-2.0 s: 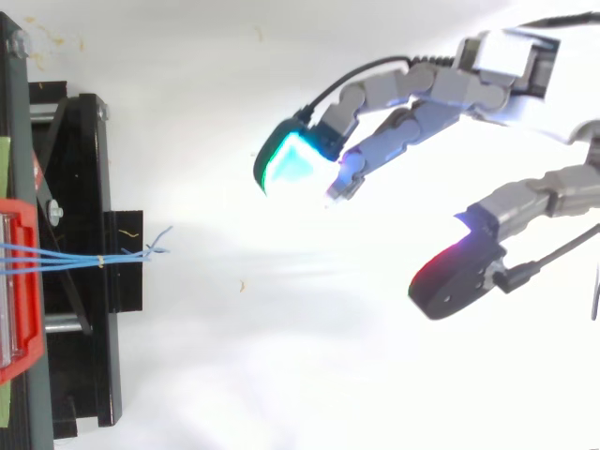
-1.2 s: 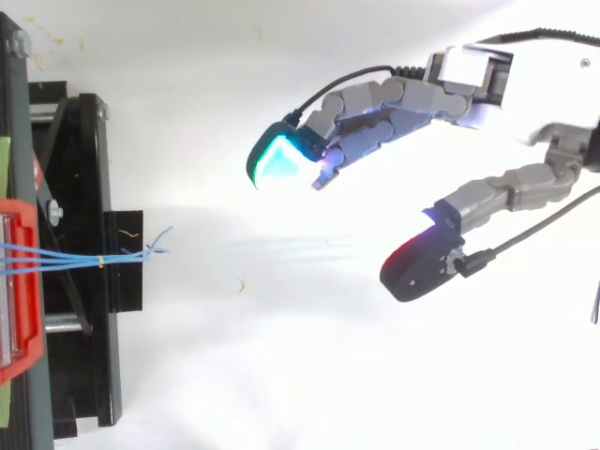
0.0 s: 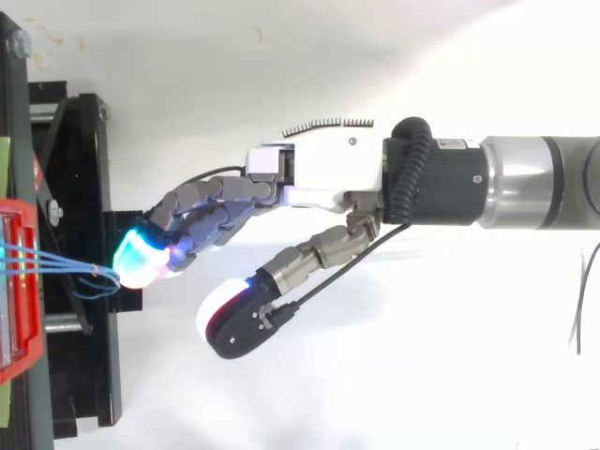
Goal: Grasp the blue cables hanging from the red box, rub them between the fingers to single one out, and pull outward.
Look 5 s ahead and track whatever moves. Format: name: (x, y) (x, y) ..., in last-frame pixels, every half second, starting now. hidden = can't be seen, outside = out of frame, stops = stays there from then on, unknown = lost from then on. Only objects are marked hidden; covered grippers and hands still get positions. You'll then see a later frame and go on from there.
blue cable: (71, 262) (68, 258) (86, 256) (86, 257) (87, 262) (92, 263) (97, 259) (103, 261) (111, 257) stops
blue cable: (75, 266) (71, 263) (90, 260) (91, 261) (90, 265) (94, 266) (99, 262) (103, 263) (112, 260) (105, 262) (106, 266)
blue cable: (72, 271) (68, 268) (84, 265) (84, 265) (85, 268) (88, 269) (95, 265) (99, 267) (107, 263) (101, 266) (103, 269)
robot's hand: (215, 293) (206, 260) (206, 204) (200, 258) (197, 295) (175, 307) (177, 295) (194, 282) (206, 270) (194, 262) (188, 263)

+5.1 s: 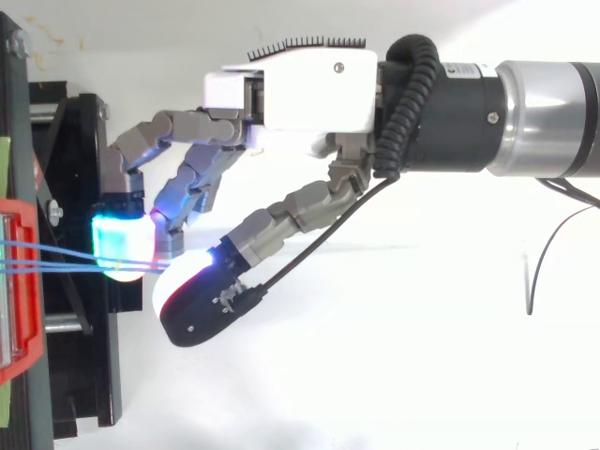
blue cable: (111, 260) (111, 256) (111, 265) (117, 271) (128, 277) (137, 279) (143, 277) (149, 274) (157, 269) (169, 271) (186, 291)
blue cable: (107, 267) (99, 287) (99, 296) (96, 303) (91, 310) (87, 315) (85, 315) (83, 316) (91, 316) (98, 318) (102, 315)
blue cable: (104, 270) (96, 290) (96, 300) (91, 308) (84, 319) (80, 325) (79, 326) (79, 326) (81, 326) (84, 326) (87, 323)
robot's hand: (191, 264) (203, 282) (200, 294) (212, 298) (236, 297) (232, 297) (230, 294) (229, 291) (242, 285) (280, 283) (341, 314)

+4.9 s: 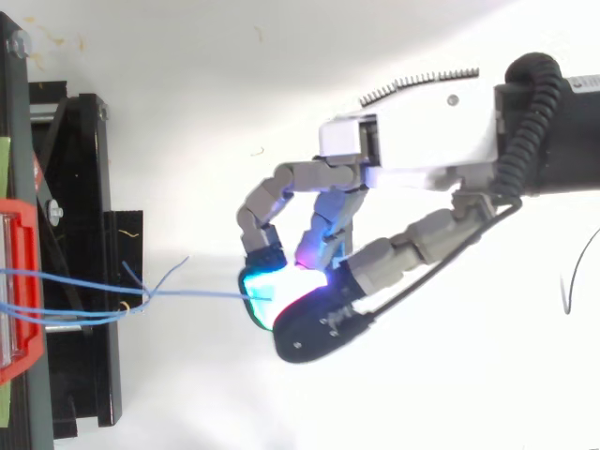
blue cable: (180, 292) (208, 285) (206, 257) (204, 241) stops
blue cable: (105, 313) (92, 323) (94, 320) (97, 317) stops
robot's hand: (323, 307) (397, 289) (373, 250) stops

